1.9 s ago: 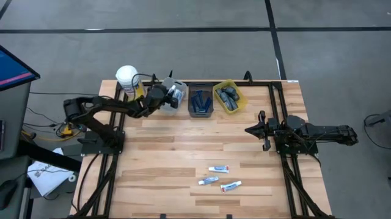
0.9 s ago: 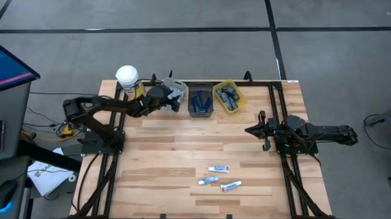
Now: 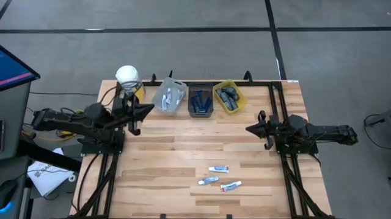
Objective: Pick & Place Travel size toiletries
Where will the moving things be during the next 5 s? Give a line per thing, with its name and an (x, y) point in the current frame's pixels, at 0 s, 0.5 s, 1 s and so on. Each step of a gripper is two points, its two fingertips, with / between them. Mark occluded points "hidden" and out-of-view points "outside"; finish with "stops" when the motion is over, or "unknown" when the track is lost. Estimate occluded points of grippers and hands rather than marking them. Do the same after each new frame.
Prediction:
white and blue toothpaste tube: (219, 169) (219, 169) (219, 169) (219, 169) (219, 169) (219, 169) (218, 166) (217, 163) (214, 155) (204, 129) (201, 123)
robot's left gripper: (154, 104)/(154, 104) (154, 114)/(154, 114) (151, 112)/(151, 112) (150, 112)/(150, 112) (151, 112)/(151, 112) (150, 112)/(150, 112) (150, 112)/(150, 112) (150, 112)/(150, 112) (151, 111)/(151, 112) (170, 110)/(171, 115) (190, 112)/(190, 118)
robot's right gripper: (246, 129)/(246, 129) (262, 113)/(262, 113) (266, 106)/(266, 106) (257, 114)/(255, 110) (236, 148)/(236, 137) (225, 169)/(222, 157) (220, 173)/(220, 163) (219, 169)/(219, 163) (214, 158)/(214, 156) (202, 130)/(203, 128) (199, 125)/(200, 123)

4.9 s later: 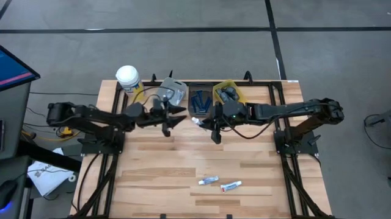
white and blue toothpaste tube: (201, 123) (200, 122) (200, 122) (200, 122) (200, 121) (197, 120) (184, 109) (172, 99) stops
robot's left gripper: (186, 109)/(187, 116) (197, 115)/(196, 122) (196, 116)/(196, 120) (196, 116)/(196, 119) (196, 116)/(196, 118) (195, 113)/(195, 115) (179, 88)/(180, 90) (173, 89)/(175, 91) (173, 89)/(175, 92) (169, 82)/(175, 88) (166, 81)/(171, 87)
robot's right gripper: (200, 125)/(200, 123) (199, 124)/(199, 122) (198, 124)/(199, 122) (198, 124)/(199, 122) (198, 124)/(199, 122) (198, 125)/(199, 118) (200, 123)/(202, 113) (211, 127)/(213, 118) (231, 158)/(232, 147) (243, 185)/(240, 173) (241, 187)/(238, 175)

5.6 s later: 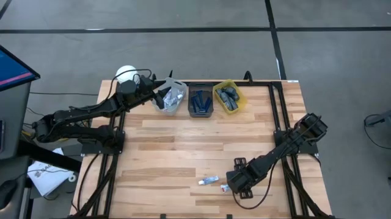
white and blue toothpaste tube: (231, 186) (230, 186) (230, 187) (229, 187) (229, 187) (229, 187) (228, 184) (228, 169) (220, 127) (200, 105) (189, 101)
robot's left gripper: (166, 81)/(171, 87) (166, 81)/(171, 87) (166, 81)/(171, 87) (166, 81)/(171, 86) (166, 81)/(171, 86) (165, 81)/(170, 86) (165, 81)/(170, 86) (171, 89)/(174, 94) (176, 102)/(177, 104) (180, 99)/(182, 100) (181, 99)/(183, 100)
robot's right gripper: (239, 188)/(237, 177) (239, 182)/(239, 179) (243, 182)/(241, 177) (241, 182)/(235, 174) (237, 183)/(231, 176) (235, 183)/(231, 178) (234, 181)/(233, 179) (236, 170)/(235, 168) (228, 130)/(229, 128) (206, 107)/(207, 105) (195, 104)/(196, 102)

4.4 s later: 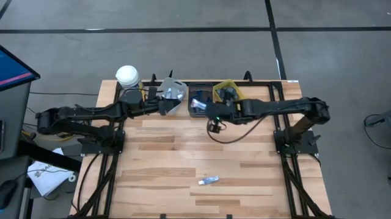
white and blue toothpaste tube: (202, 106) (189, 101) (189, 101) (189, 100) (189, 100) (179, 96) (172, 94) (172, 96) stops
robot's left gripper: (179, 100)/(180, 101) (181, 99)/(183, 100) (181, 99)/(182, 100) (181, 98)/(182, 99) (181, 98)/(181, 98) (178, 91)/(178, 91) (169, 89)/(169, 89) (169, 95)/(169, 95) (170, 94)/(174, 97) (159, 86)/(164, 93) (162, 103)/(163, 110)
robot's right gripper: (210, 110)/(211, 108) (196, 104)/(196, 102) (198, 103)/(198, 101) (197, 103)/(198, 101) (197, 104)/(198, 100) (205, 104)/(208, 93) (210, 104)/(214, 96) (211, 108)/(215, 99) (211, 115)/(216, 103) (216, 153)/(216, 140) (221, 183)/(217, 171)

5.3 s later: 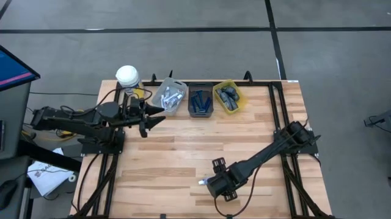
light blue toothpaste tube: (209, 181) (209, 181) (209, 181) (208, 179) (204, 165) (197, 143) (195, 137) (194, 137) (194, 137) (194, 137) (186, 123)
robot's left gripper: (164, 109)/(165, 116) (164, 109)/(165, 116) (164, 109)/(165, 116) (164, 109)/(165, 115) (166, 115)/(166, 122) (179, 128)/(179, 138) (185, 127)/(185, 138) (187, 128)/(187, 138) (187, 131)/(187, 136) (187, 132)/(187, 134) (186, 117)/(186, 119)
robot's right gripper: (221, 186)/(217, 174) (220, 182)/(217, 174) (217, 180)/(216, 175) (217, 178)/(217, 177) (213, 169)/(213, 169) (203, 144)/(203, 144) (202, 141)/(202, 141) (202, 141)/(202, 141) (202, 141)/(202, 141) (201, 141)/(201, 141) (203, 137)/(204, 129)

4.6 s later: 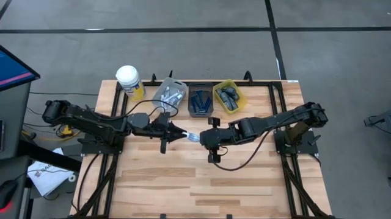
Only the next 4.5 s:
light blue toothpaste tube: (194, 137) (184, 119) (175, 100) (173, 97) stops
robot's left gripper: (187, 132)/(187, 133) (185, 112)/(185, 113) (170, 94)/(171, 95) (167, 94)/(170, 97) (146, 77)/(154, 82) (112, 87)/(112, 87) (141, 105)/(141, 105) (152, 115)/(152, 115) stops
robot's right gripper: (201, 142)/(201, 140) (204, 135)/(205, 125) (209, 124)/(213, 114) (210, 125)/(214, 114) (217, 107)/(221, 98) (258, 93)/(258, 93) (257, 111)/(257, 111) (249, 120)/(249, 120) stops

